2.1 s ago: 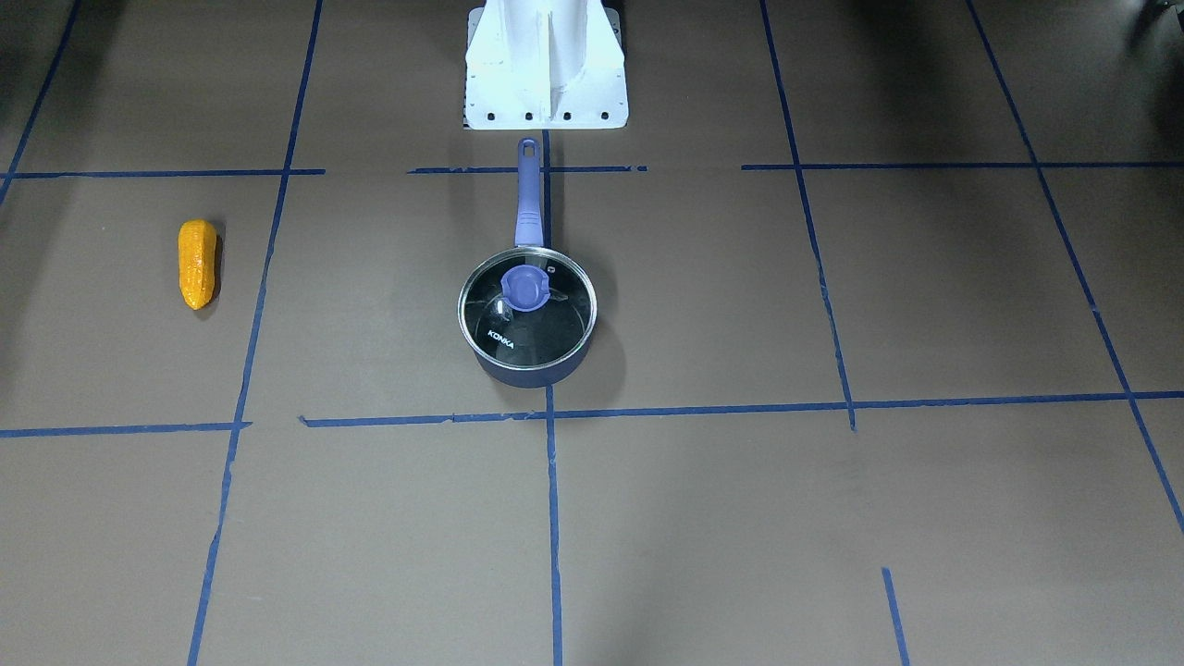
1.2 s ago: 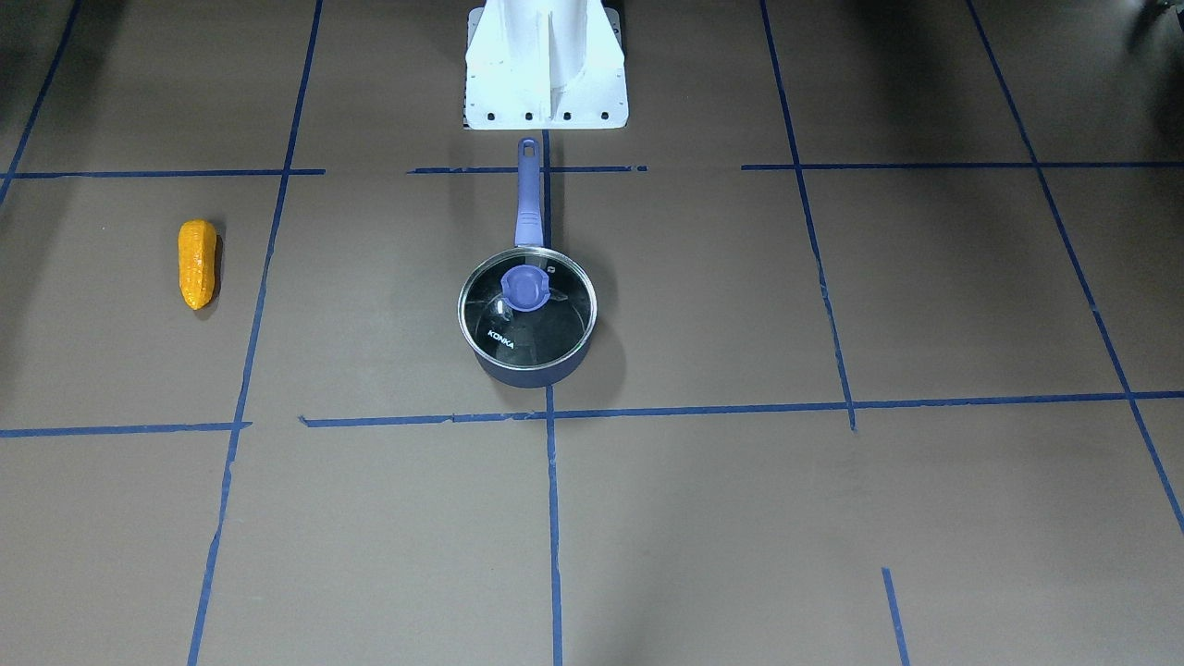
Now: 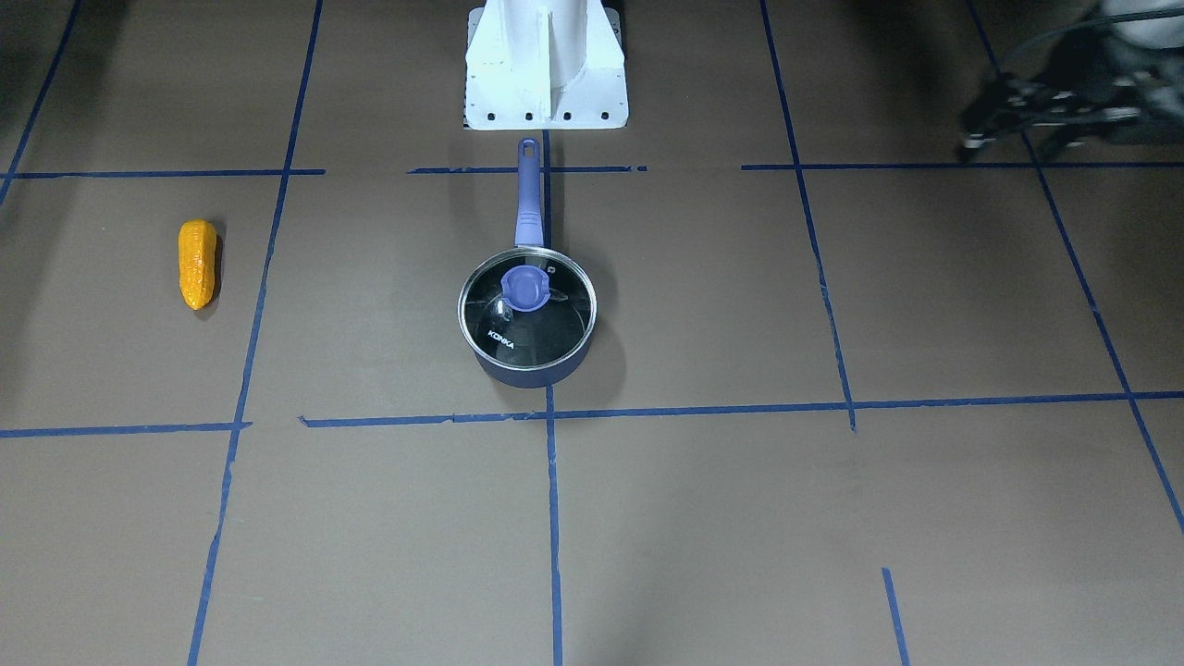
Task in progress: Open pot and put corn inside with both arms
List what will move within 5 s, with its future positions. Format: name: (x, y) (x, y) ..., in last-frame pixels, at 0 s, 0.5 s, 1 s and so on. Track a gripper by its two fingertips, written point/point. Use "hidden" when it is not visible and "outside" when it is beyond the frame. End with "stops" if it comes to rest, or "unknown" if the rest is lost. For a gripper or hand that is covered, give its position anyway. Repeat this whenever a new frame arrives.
glass lid with blue knob: (527, 305) (527, 305) (527, 305) (527, 305) (527, 305) (527, 305) (526, 306) (524, 307) (533, 297) (552, 286) (618, 297)
robot's left gripper: (1036, 159)/(961, 161) (800, 168)/(725, 175) (661, 209)/(586, 219) (581, 248)/(506, 258) (567, 267)/(495, 277) (558, 274)/(486, 284) (549, 288)/(478, 299) (549, 292)/(487, 302) (538, 282)/(492, 287) (576, 265)/(529, 270) (680, 279)/(636, 284)

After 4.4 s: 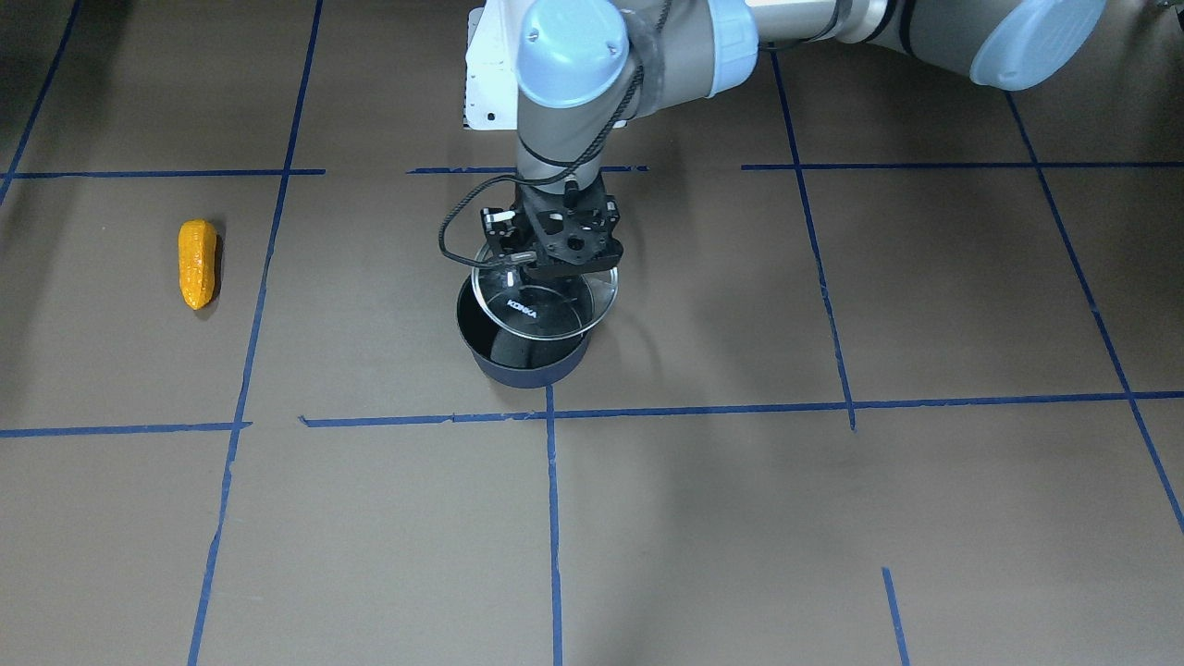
glass lid with blue knob: (544, 285) (610, 296) (676, 306) (731, 314) (746, 314) stops
robot's left gripper: (567, 264)/(520, 269) (668, 277)/(623, 283) (729, 287)/(687, 293) (749, 302)/(710, 308) (765, 301)/(726, 307) (770, 300)/(731, 307) (777, 298)/(736, 305) (787, 289)/(726, 299) (782, 272)/(720, 281) (794, 258)/(729, 269) (796, 258)/(731, 268)
robot's right gripper: outside outside outside outside outside (30, 293)/outside (99, 302)/(31, 302) (140, 310)/(72, 308) (194, 297)/(127, 297) (224, 265)/(160, 267) (224, 259)/(160, 259)

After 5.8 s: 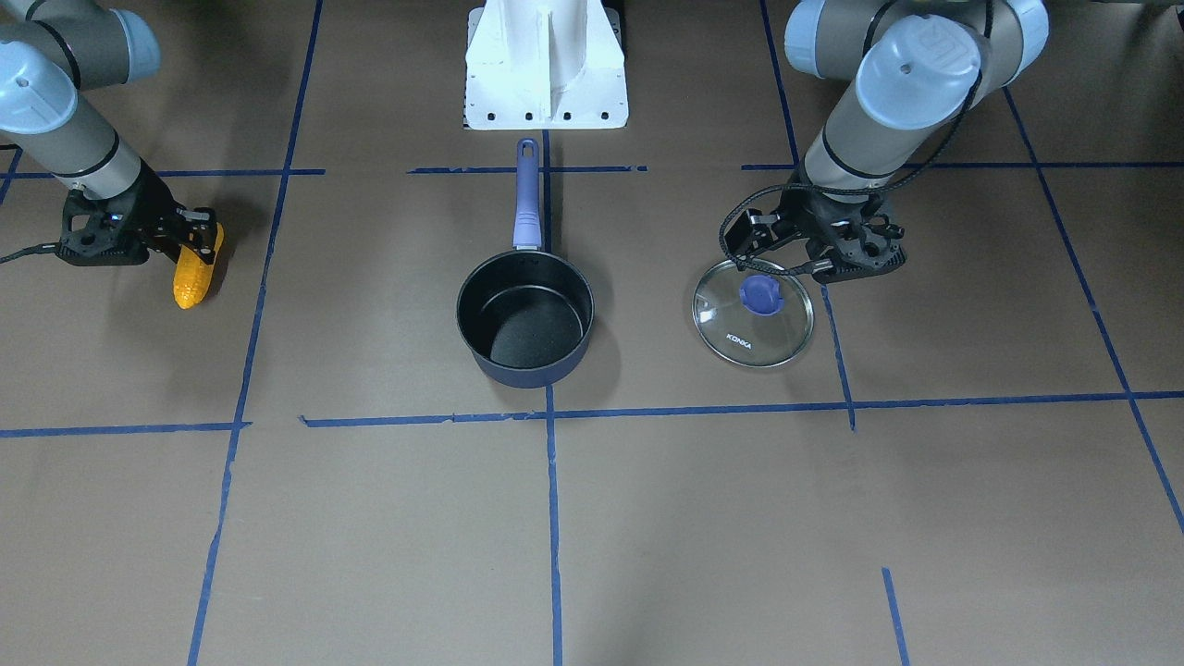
yellow corn cob: (196, 265) (214, 260) (326, 270) (448, 283) (499, 298) (514, 315) stops
robot's left gripper: (805, 256)/(740, 266) (846, 258)/(778, 262) (945, 266)/(874, 265) (1013, 280)/(939, 274) (1018, 280)/(944, 275) (1033, 280)/(959, 274) (1067, 275)/(993, 268) (1166, 270)/(1093, 258) outside/(1175, 250) outside outside
robot's right gripper: (211, 261)/(185, 261) (225, 253)/(198, 255) (343, 253)/(314, 254) (485, 275)/(456, 273) (525, 290)/(497, 288) (541, 292)/(486, 289) (530, 284)/(458, 281) (384, 302)/(306, 305) (180, 330)/(92, 339) outside outside

